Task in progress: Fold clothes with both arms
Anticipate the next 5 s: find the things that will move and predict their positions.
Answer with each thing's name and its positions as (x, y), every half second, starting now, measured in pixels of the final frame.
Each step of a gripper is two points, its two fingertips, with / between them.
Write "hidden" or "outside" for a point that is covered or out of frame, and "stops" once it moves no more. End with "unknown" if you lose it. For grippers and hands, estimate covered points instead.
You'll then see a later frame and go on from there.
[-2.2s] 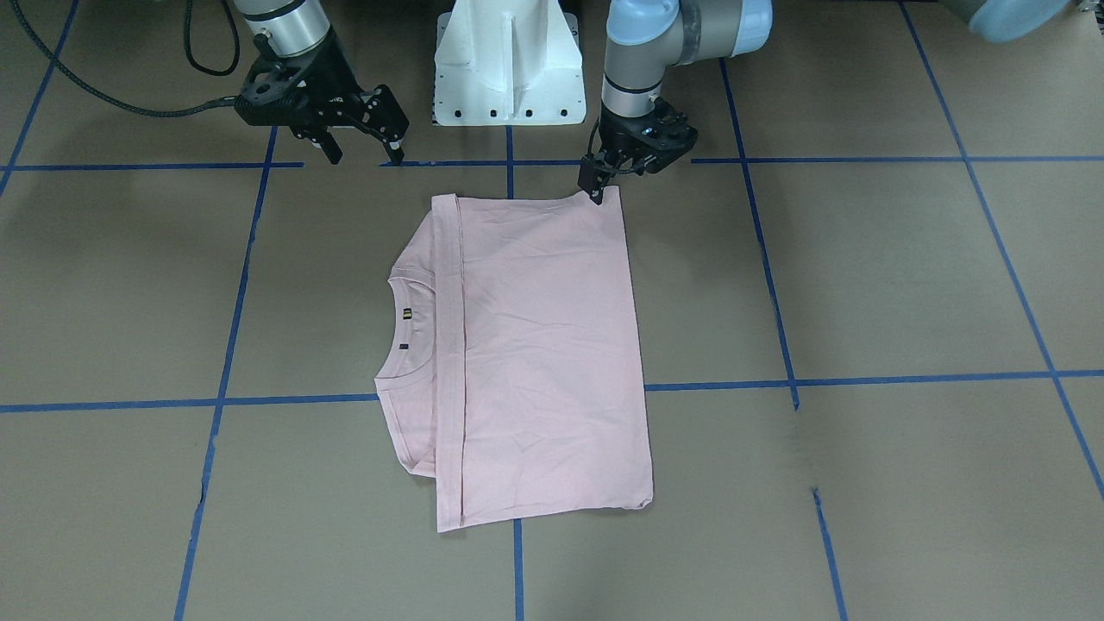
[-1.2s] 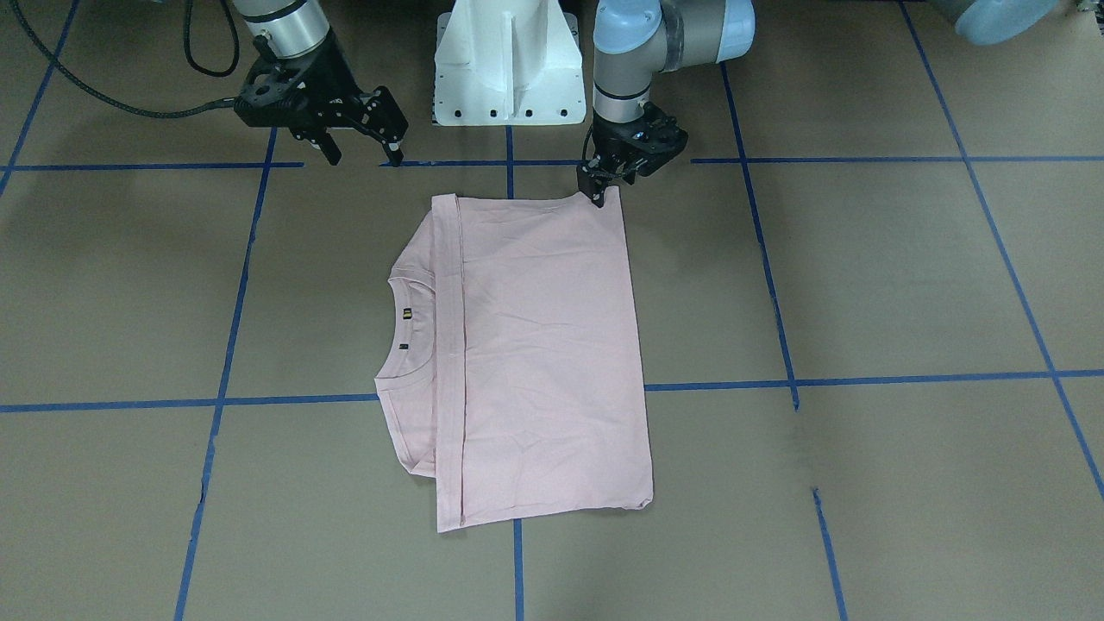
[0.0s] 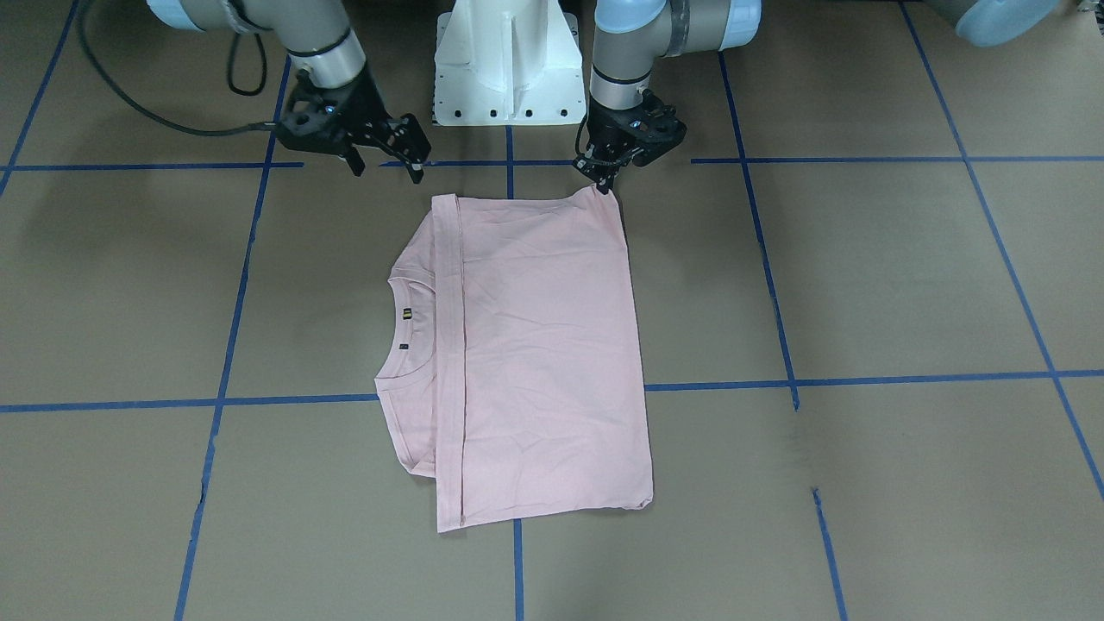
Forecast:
pink T-shirt: (524, 359) (524, 359) (524, 359) (524, 359) (524, 359) (524, 359) (524, 359) (524, 358) (524, 353) (520, 321) (516, 289)
robot's left gripper: (604, 193)/(603, 193) (605, 193)/(604, 194) (606, 194)/(605, 194) (606, 194)/(605, 194) (606, 194)/(605, 194) (607, 195)/(606, 195) (607, 196)/(606, 196) (607, 197)/(607, 197) (609, 196)/(608, 196) (611, 183)/(610, 184) (604, 132)/(604, 132)
robot's right gripper: (418, 181)/(363, 175) (447, 210)/(398, 195) (456, 216)/(408, 200) (460, 218)/(412, 203) (453, 220)/(419, 209) (451, 219)/(422, 210) (448, 219)/(426, 212) (442, 215)/(441, 214) (445, 211)/(444, 211) (443, 196)/(441, 195) (433, 151)/(431, 151)

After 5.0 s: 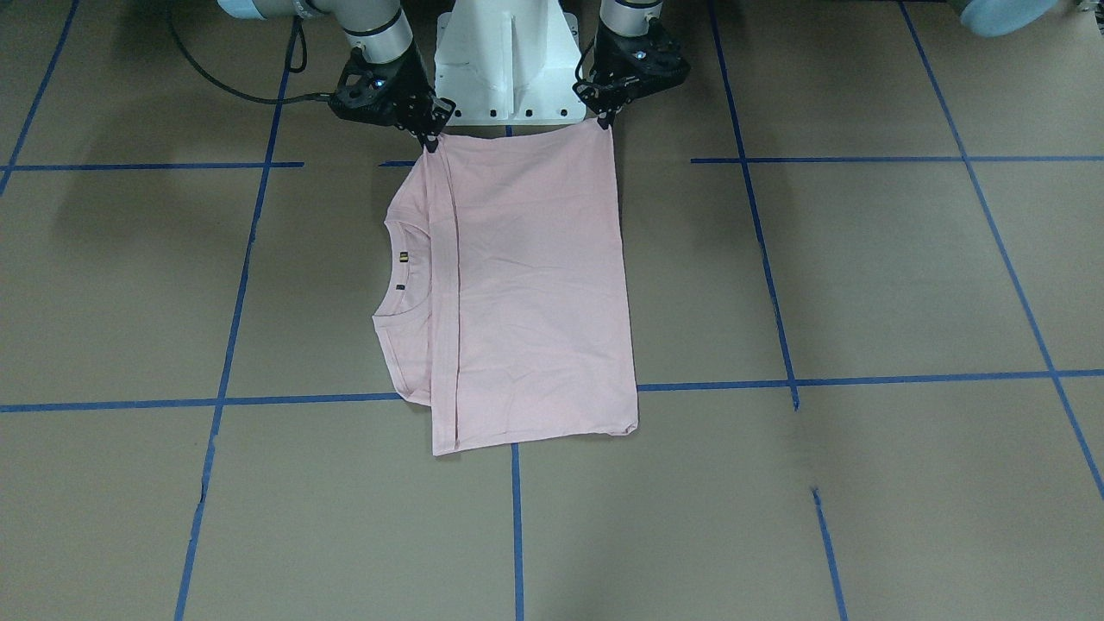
pink T-shirt: (516, 288) (517, 291) (517, 295) (517, 311) (516, 327) (529, 368) (531, 379) stops
robot's left gripper: (604, 130)/(603, 130) (603, 119)/(602, 119) (621, 157)/(620, 157) (628, 191)/(627, 191) (628, 262)/(627, 262) (666, 387)/(665, 387) (685, 420)/(654, 431) (730, 418)/(672, 436) (882, 389)/(814, 394) (1097, 333)/(1016, 323) outside
robot's right gripper: (432, 150)/(430, 150) (432, 148)/(430, 148) (433, 177)/(432, 177) (439, 202)/(437, 202) (442, 285)/(440, 285) (442, 407)/(440, 406) (447, 464)/(413, 450) (395, 498)/(331, 475) (191, 451)/(109, 447) outside outside

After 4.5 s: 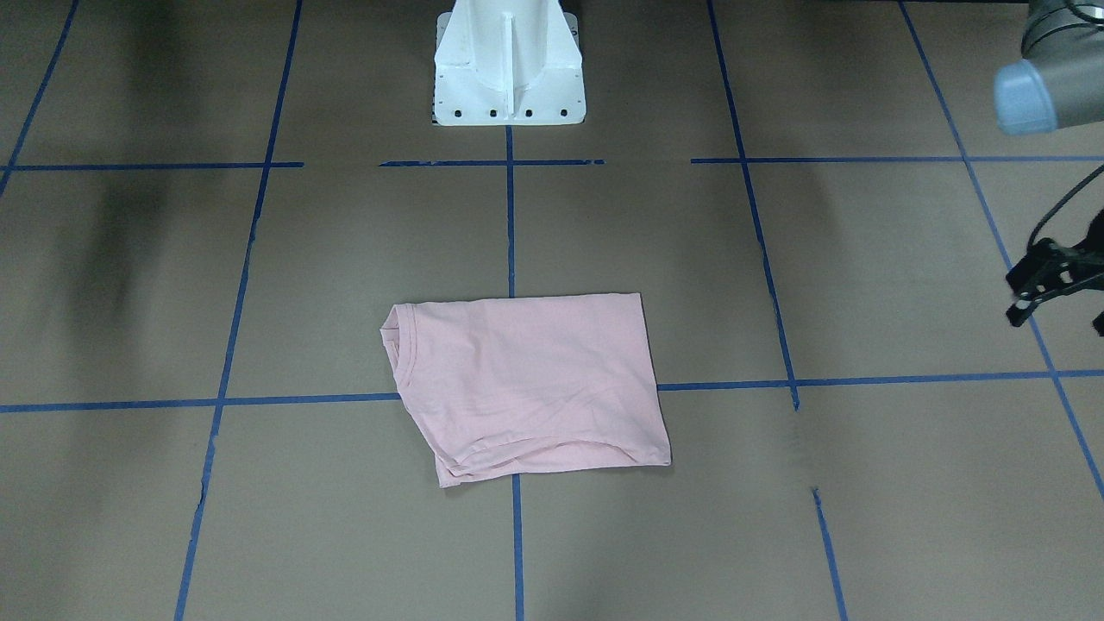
robot's left gripper: (1089, 335)/(1008, 326) outside outside outside outside outside outside outside stops

